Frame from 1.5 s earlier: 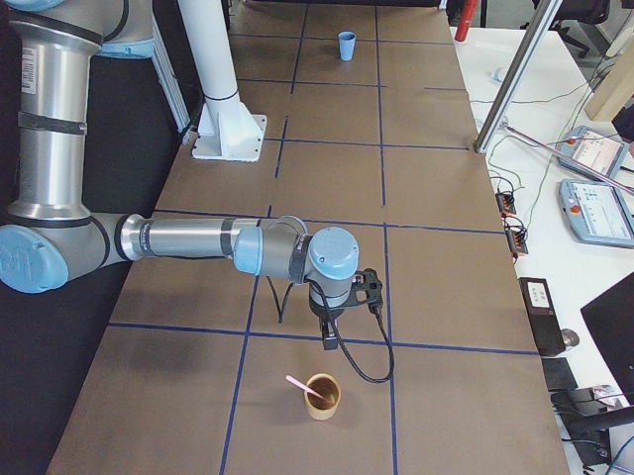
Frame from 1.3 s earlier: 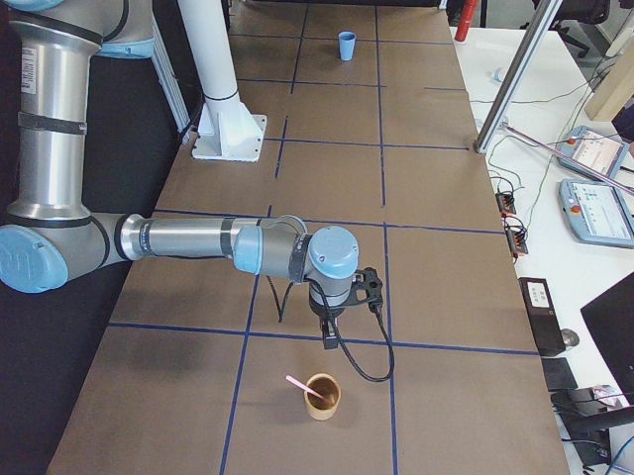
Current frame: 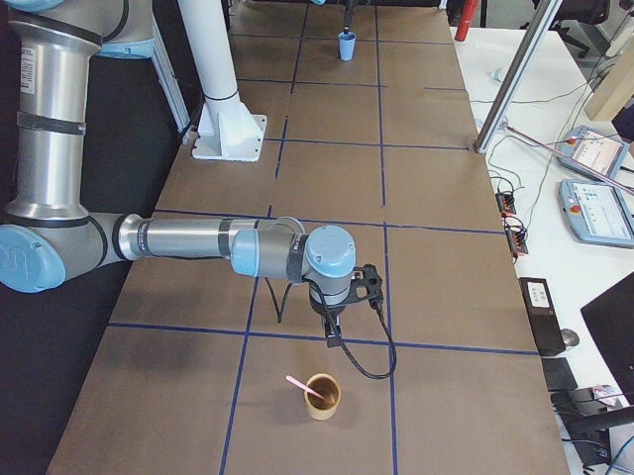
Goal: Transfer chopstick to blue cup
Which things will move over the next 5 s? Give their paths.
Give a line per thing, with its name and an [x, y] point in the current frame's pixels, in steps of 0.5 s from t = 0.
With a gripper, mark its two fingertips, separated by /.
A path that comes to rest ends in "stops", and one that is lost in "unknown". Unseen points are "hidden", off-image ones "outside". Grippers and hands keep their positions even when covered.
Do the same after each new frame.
blue cup: [347, 46] [347, 46] [348, 52] [350, 72] [351, 93] [338, 120] [333, 129] stops
left gripper: [334, 346]/[334, 339] [333, 346]/[333, 339] [333, 346]/[333, 339] [335, 345]/[334, 338] [336, 343]/[335, 337] [336, 344]/[335, 337] [336, 344]/[335, 337] [335, 345]/[334, 338] [320, 369]/[321, 361] [304, 393]/[307, 384] [295, 404]/[299, 394]
right gripper: [347, 36]/[347, 32] [346, 37]/[346, 33] [346, 44]/[346, 41] [349, 64]/[349, 61] [350, 84]/[350, 81] [337, 111]/[337, 107] [333, 120]/[333, 116] [333, 122]/[333, 117] [340, 111]/[340, 106] [347, 99]/[347, 95] [351, 93]/[351, 88]

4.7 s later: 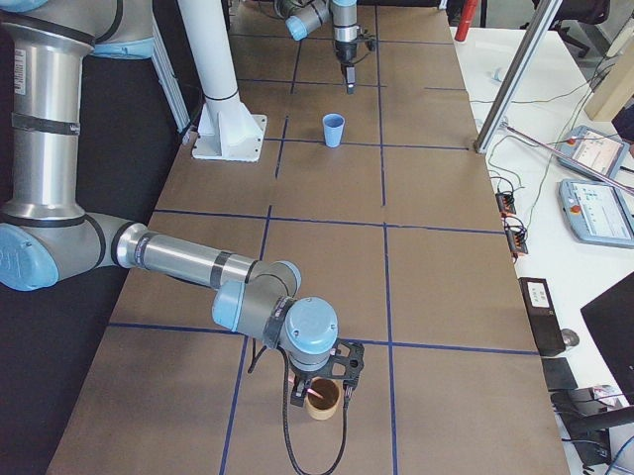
pink chopstick: [308, 390] [309, 387] [310, 384] [310, 370] [310, 344] [316, 295] [327, 226] [337, 156] [339, 116] [331, 107] [328, 111]
left gripper: [296, 405]/[300, 395] [294, 402]/[298, 394] [292, 400]/[296, 392] [285, 381]/[289, 375] [272, 344]/[275, 340] [278, 289]/[281, 285] [302, 219]/[303, 215] [326, 148]/[325, 145] [336, 106]/[334, 103] [329, 96]/[327, 93] [330, 101]/[329, 97]
right gripper: [351, 94]/[351, 89] [351, 93]/[351, 88] [351, 92]/[351, 87] [352, 91]/[352, 86] [354, 91]/[354, 86] [357, 86]/[357, 81] [362, 76]/[362, 71] [366, 66]/[366, 61] [368, 58]/[368, 53] [367, 53]/[367, 48] [366, 50]/[366, 45]

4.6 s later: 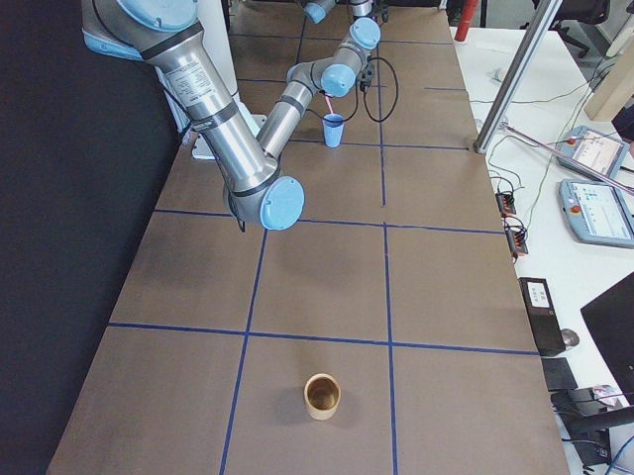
pink chopstick: [330, 105] [328, 112] [325, 119] stops
left gripper: [328, 94]/[326, 91] [331, 102]/[329, 99] [333, 111]/[333, 106] [341, 142]/[341, 137] [350, 179]/[350, 174] [350, 227]/[351, 221] [345, 283]/[345, 277] [339, 338]/[339, 332] [344, 340]/[344, 333] [349, 341]/[349, 334] [349, 343]/[349, 337]
right gripper: [367, 52]/[367, 47] [366, 49]/[366, 44] [366, 46]/[366, 41] [364, 40]/[364, 35] [361, 32]/[361, 28] outside outside outside outside outside outside

